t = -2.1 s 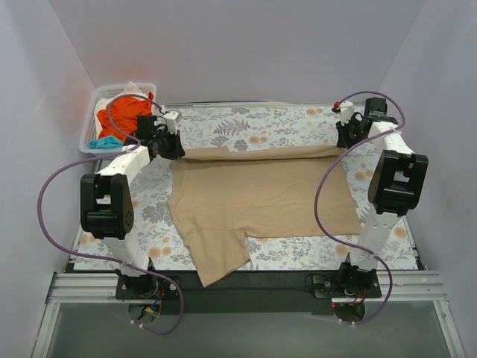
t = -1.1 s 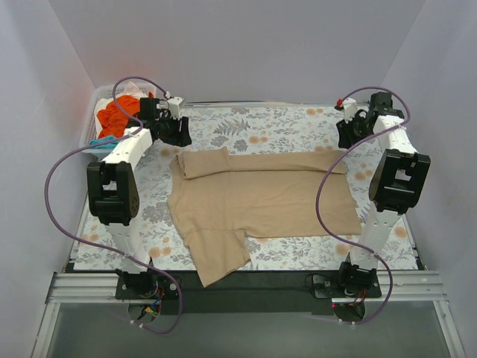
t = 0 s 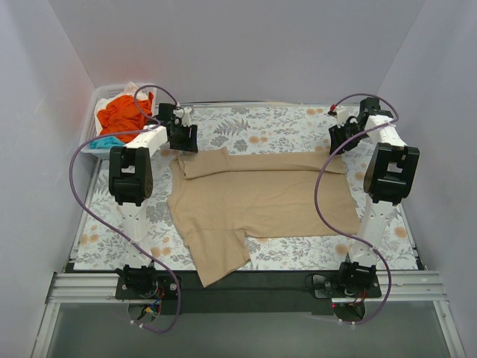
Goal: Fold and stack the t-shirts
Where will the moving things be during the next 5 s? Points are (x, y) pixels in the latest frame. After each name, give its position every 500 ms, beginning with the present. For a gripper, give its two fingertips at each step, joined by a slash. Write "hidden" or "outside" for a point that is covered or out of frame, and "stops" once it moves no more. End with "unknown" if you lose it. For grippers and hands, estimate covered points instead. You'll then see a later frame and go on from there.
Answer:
robot's left gripper: (192, 152)/(200, 147) (193, 152)/(198, 149) (198, 149)/(198, 149) (199, 168)/(199, 168) (201, 206)/(208, 206) (210, 172)/(220, 171) (221, 178)/(221, 178) (227, 201)/(228, 202) (222, 188)/(228, 187) (211, 189)/(220, 188) (224, 199)/(231, 200)
robot's right gripper: (331, 153)/(336, 150) (331, 153)/(336, 150) (331, 153)/(336, 150) (331, 153)/(336, 150) (333, 155)/(338, 152) (333, 159)/(338, 156) stops

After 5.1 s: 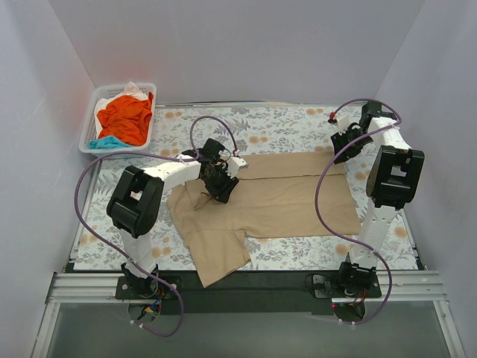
tan t-shirt: (254, 206) (254, 206) (254, 206) (254, 206) (253, 204) (251, 193) (250, 181) stops
robot's left gripper: (225, 202)/(231, 203) (231, 201)/(231, 201) (240, 199)/(240, 199) (228, 189)/(236, 187) (197, 169)/(203, 165) (196, 143)/(201, 140) (193, 144)/(202, 138) (188, 190)/(198, 188) (187, 192)/(196, 191) (184, 201)/(193, 201) (184, 212)/(187, 213)
robot's right gripper: (335, 162)/(339, 159) (335, 163)/(339, 160) (335, 163)/(339, 160) (335, 162)/(339, 160) (334, 163)/(338, 162) (332, 154)/(337, 153) (333, 161)/(342, 154) (334, 206)/(339, 200) (337, 216)/(342, 209) (342, 212)/(342, 212) (342, 212)/(342, 212)

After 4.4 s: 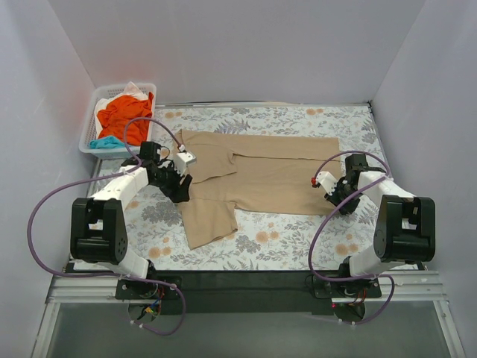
tan t-shirt: (250, 181) (249, 183) (248, 185) (251, 174) (253, 169) stops
robot's left gripper: (184, 199)/(194, 199) (183, 213)/(189, 214) (184, 220)/(184, 220) (183, 198)/(183, 198) (186, 172)/(186, 172) (188, 169)/(188, 169) (186, 169)/(192, 168) (204, 200)/(210, 200) (206, 205)/(214, 205) (209, 205)/(209, 205) (210, 165)/(210, 165)
robot's right gripper: (342, 213)/(342, 212) (342, 212)/(342, 212) (343, 212)/(343, 212) (347, 186)/(347, 186) (342, 170)/(342, 170) (338, 169)/(338, 169) (334, 168)/(340, 161) (336, 166)/(340, 161) (334, 176)/(338, 171) (334, 175)/(338, 171) (334, 172)/(340, 167)

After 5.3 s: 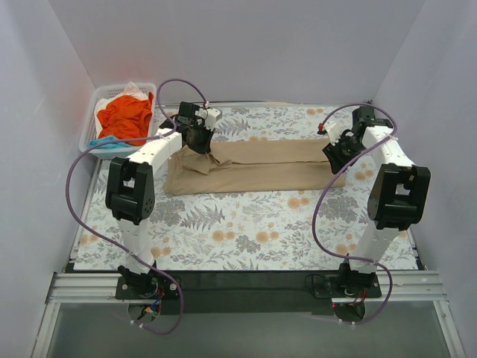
robot's left gripper: (213, 153)/(213, 153) (200, 149)/(209, 146) (208, 162)/(215, 160) (208, 168)/(214, 167) (208, 158)/(208, 158) (199, 145)/(204, 144) (199, 147)/(206, 144) (201, 137)/(208, 133) (203, 138)/(206, 136) stops
robot's right gripper: (333, 172)/(340, 166) (332, 172)/(338, 166) (331, 172)/(334, 168) (329, 176)/(333, 173) (329, 177)/(332, 174) (329, 177)/(332, 174) (325, 178)/(328, 175) stops

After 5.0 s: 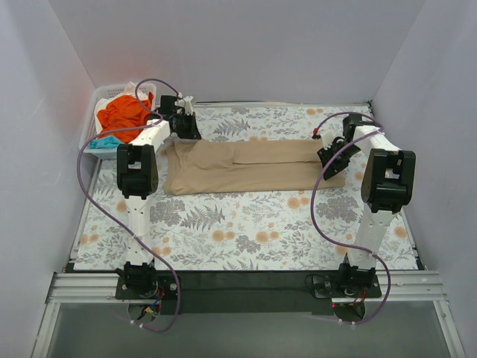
robot's left gripper: (204, 135)/(204, 135) (197, 133)/(197, 133) (201, 134)/(201, 134) (213, 150)/(213, 150) (212, 166)/(215, 165) (212, 150)/(214, 149) (208, 160)/(208, 160) (203, 153)/(206, 150) (201, 174)/(202, 173) (200, 162)/(200, 162) (202, 139)/(204, 137)
robot's right gripper: (325, 178)/(328, 176) (324, 178)/(328, 176) (324, 178)/(328, 176) (324, 178)/(328, 176) (324, 178)/(328, 176) (324, 163)/(327, 160) (321, 167)/(324, 165) (322, 162)/(324, 160) (324, 187)/(325, 186) (321, 191)/(323, 189) (315, 182)/(316, 181)

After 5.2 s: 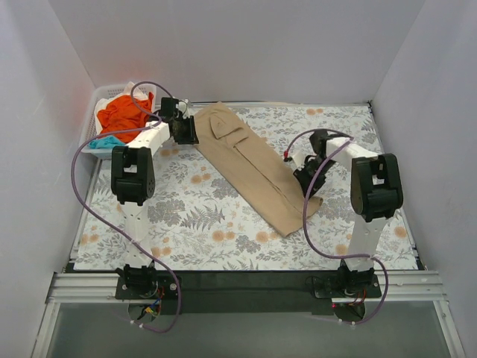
tan t-shirt: (255, 169) (244, 188) (244, 188) (240, 177) (239, 175) (239, 175) (239, 175) (239, 175) (239, 174) (238, 169) (237, 165)
robot's left gripper: (199, 142)/(202, 139) (205, 142)/(208, 140) (221, 151)/(224, 149) (222, 134)/(227, 130) (209, 146)/(215, 146) (224, 241)/(227, 246) (223, 244)/(227, 249) (223, 247)/(226, 252) (226, 249)/(226, 249) (225, 254)/(225, 254) (220, 219)/(220, 219)
robot's right gripper: (305, 200)/(306, 199) (278, 241)/(278, 238) (273, 220)/(274, 215) (275, 192)/(278, 186) (284, 214)/(284, 204) (279, 237)/(276, 229) (278, 243)/(274, 235) (274, 237)/(273, 237) (274, 236)/(274, 236) (270, 238)/(270, 238) (272, 217)/(272, 217)

